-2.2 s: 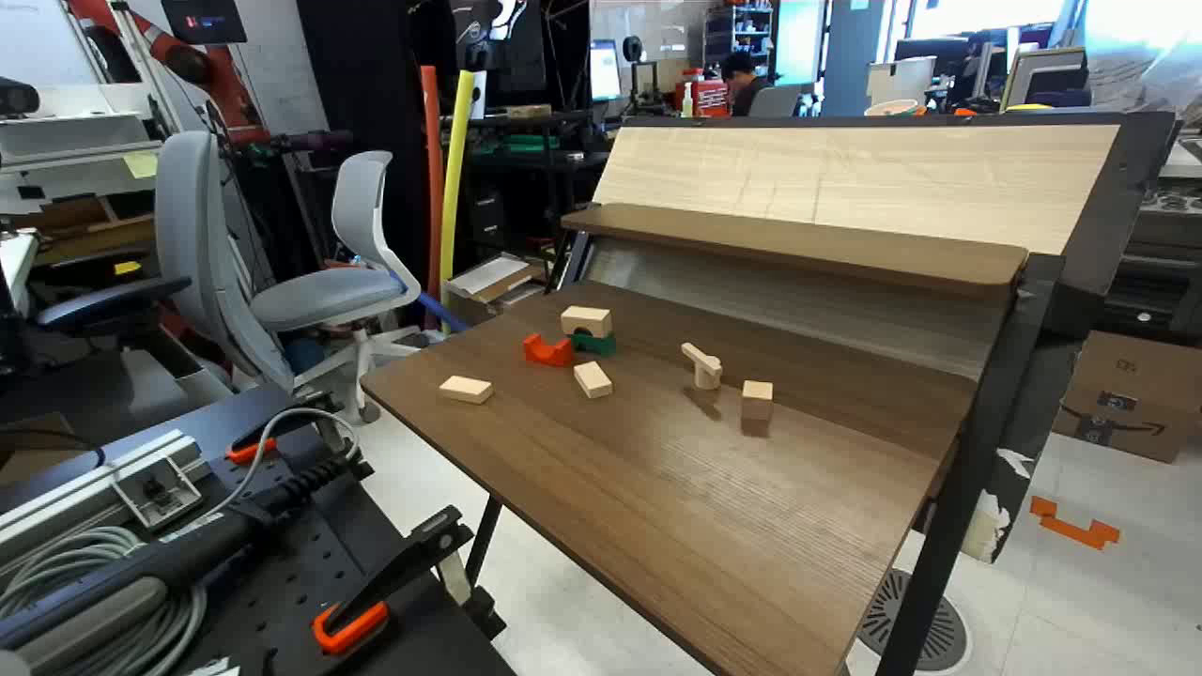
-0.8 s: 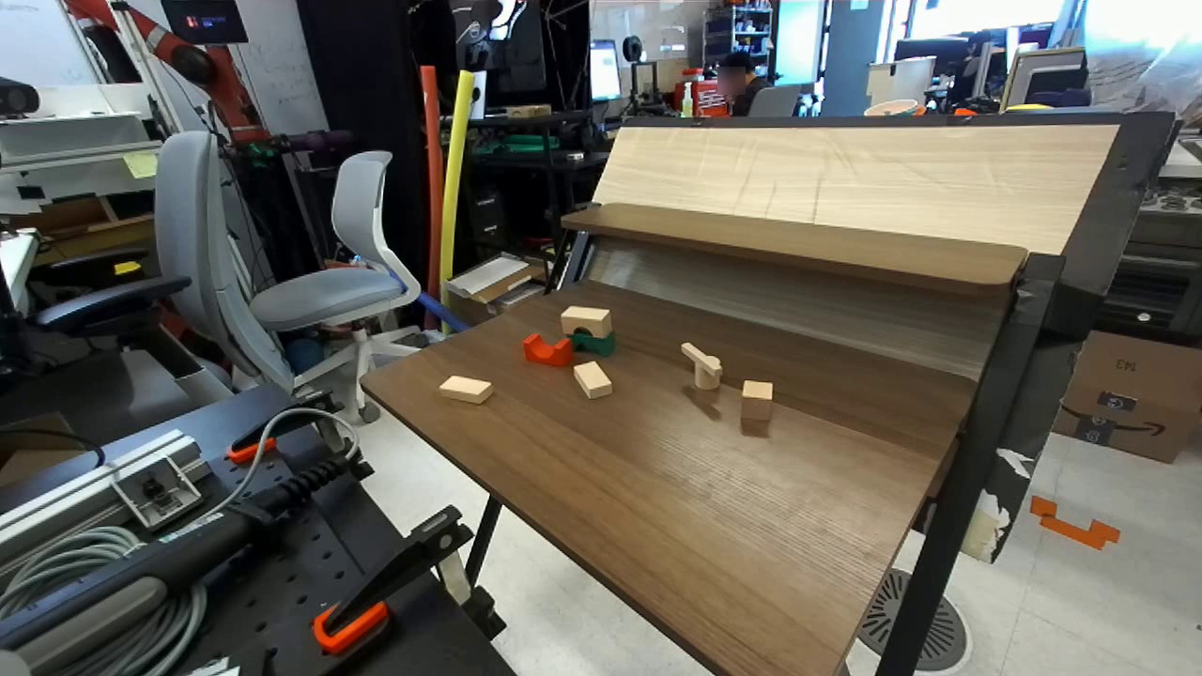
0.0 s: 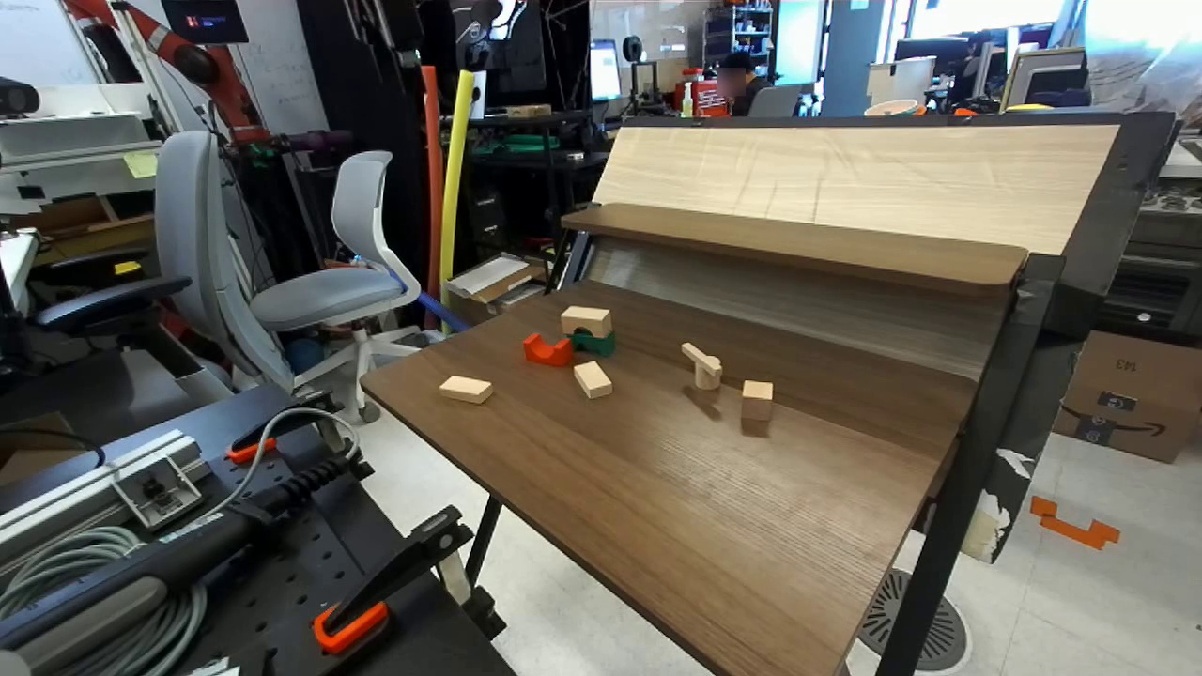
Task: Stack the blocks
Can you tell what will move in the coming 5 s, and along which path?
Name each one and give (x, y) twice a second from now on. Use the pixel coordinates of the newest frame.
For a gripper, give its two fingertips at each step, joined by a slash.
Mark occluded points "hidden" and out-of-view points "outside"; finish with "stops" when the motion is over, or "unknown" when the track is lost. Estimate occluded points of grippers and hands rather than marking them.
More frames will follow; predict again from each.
orange arch block: (548, 351) (548, 351) (548, 351) (548, 351) (548, 351) (548, 351) (548, 351) (551, 350) (557, 336) (550, 321) (544, 295)
gripper: (420, 92)/(398, 83) (507, 198)/(502, 181) (519, 268)/(541, 243) (507, 283)/(535, 256) (502, 294)/(533, 267) (502, 338)/(534, 310) (529, 353)/(555, 320) (541, 362)/(561, 336) (549, 346)/(559, 333) (540, 334)/(551, 322) (526, 306)/(541, 296)

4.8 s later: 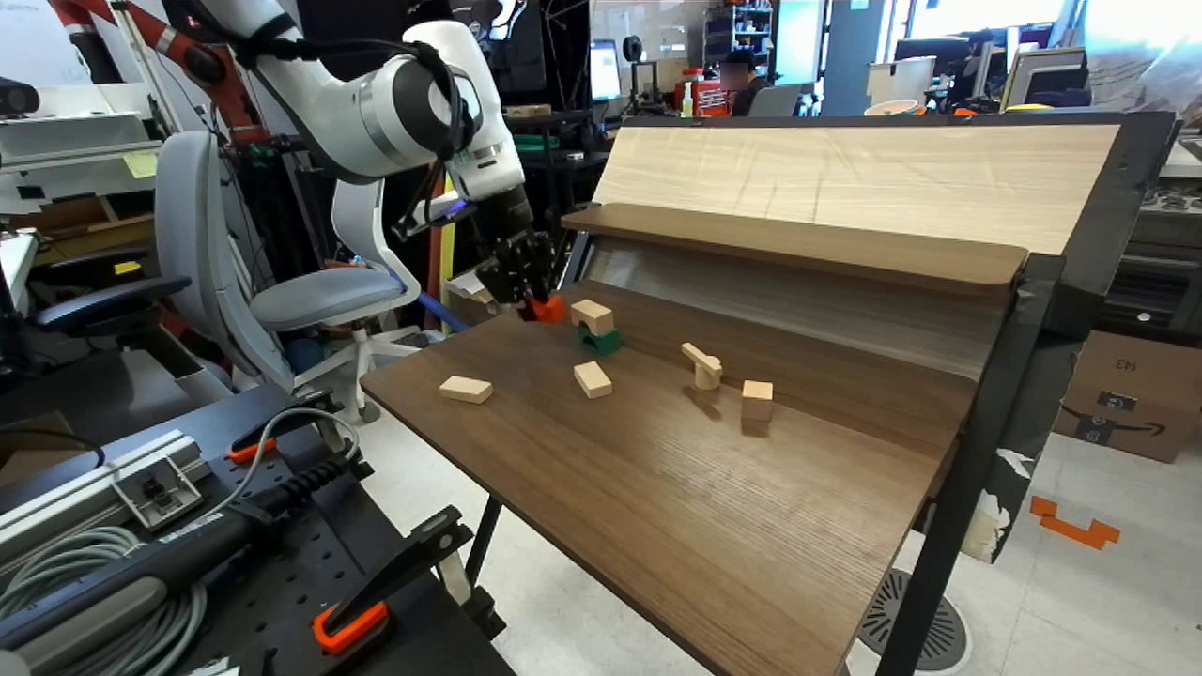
orange arch block: (543, 306) (546, 279) (573, 261) (584, 277) (591, 287) (594, 292) stops
gripper: (530, 316)/(543, 305) (534, 288)/(550, 279) (559, 271)/(577, 263) (570, 288)/(589, 280) (576, 296)/(595, 288) (580, 300)/(599, 293) (579, 308)/(598, 301) (576, 305)/(594, 297) (577, 301)/(596, 294) (567, 304)/(603, 290) (561, 291)/(607, 272)

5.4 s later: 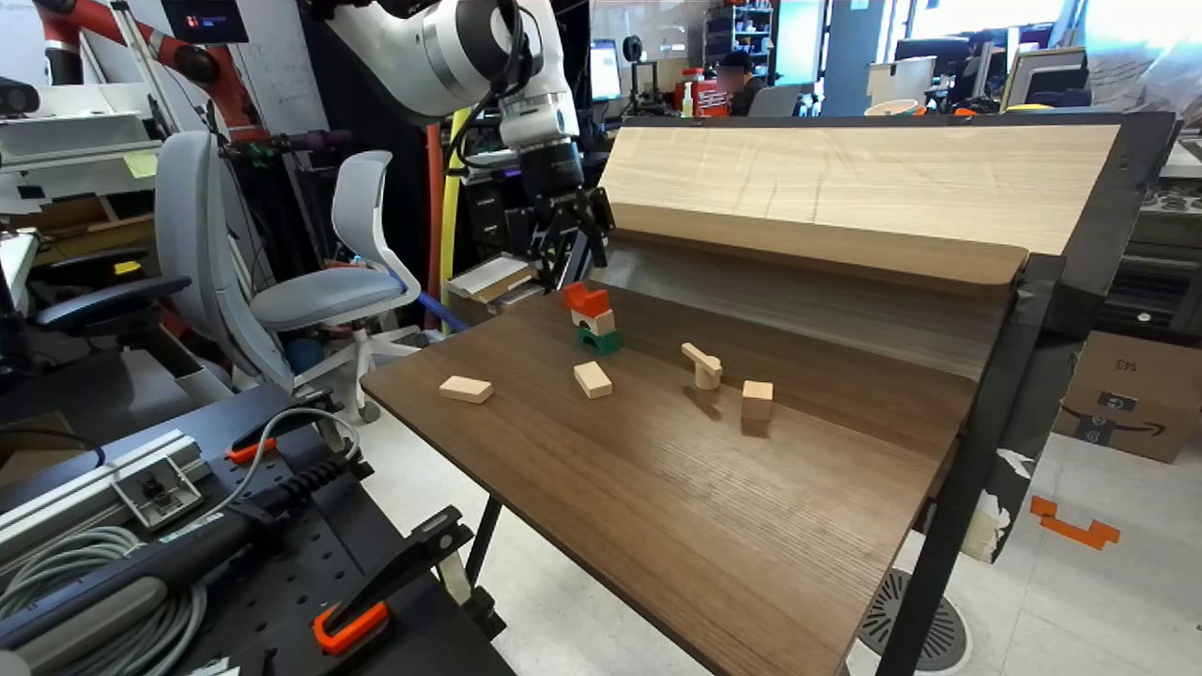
flat rectangular wooden block: (592, 379) (592, 379) (592, 379) (592, 379) (592, 379) (592, 379) (592, 379) (595, 373) (606, 356) (616, 338) (625, 302)
gripper: (551, 284)/(600, 266) (555, 278)/(609, 256) (549, 304)/(607, 282) (544, 314)/(603, 292) (544, 323)/(605, 305) (549, 339)/(612, 322) (552, 365)/(616, 351) (556, 385)/(621, 371) (583, 387)/(620, 378) (602, 360)/(624, 354) (616, 313)/(638, 306)

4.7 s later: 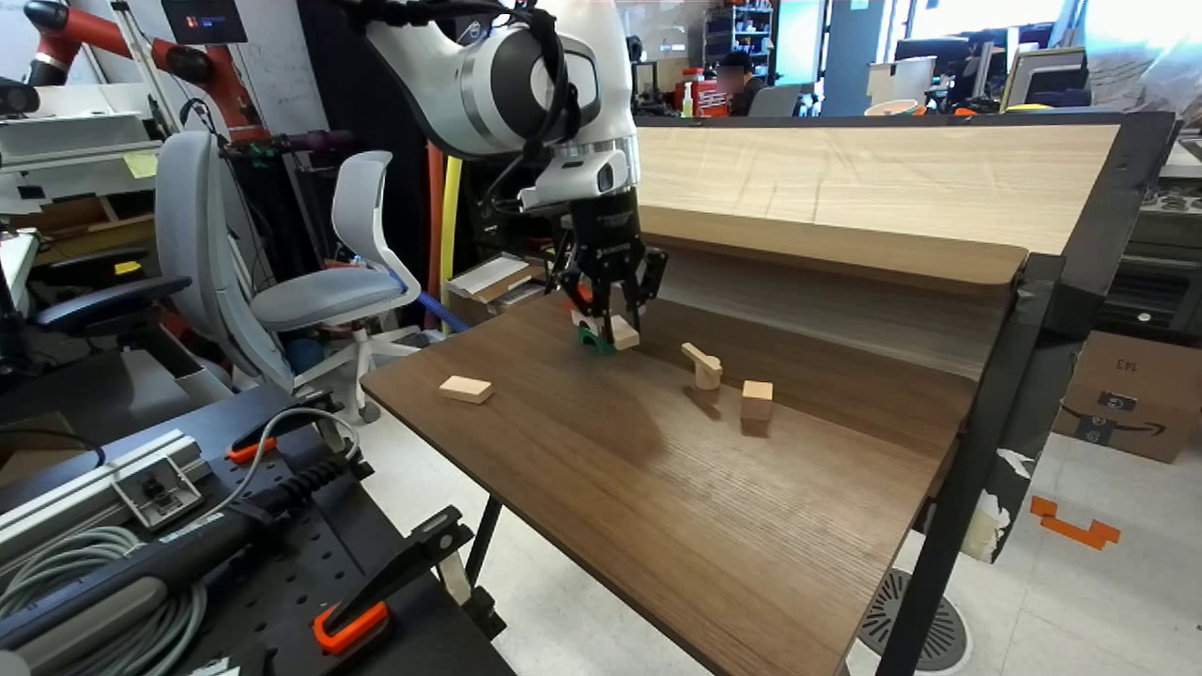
flat rectangular wooden block: (620, 332) (619, 300) (605, 292) (597, 284) (592, 281) (586, 277) stops
gripper: (609, 342)/(632, 335) (613, 307)/(635, 300) (595, 301)/(615, 293) (592, 289)/(612, 281) (591, 285)/(611, 277) (581, 283)/(601, 275) (574, 283)/(593, 275) stops

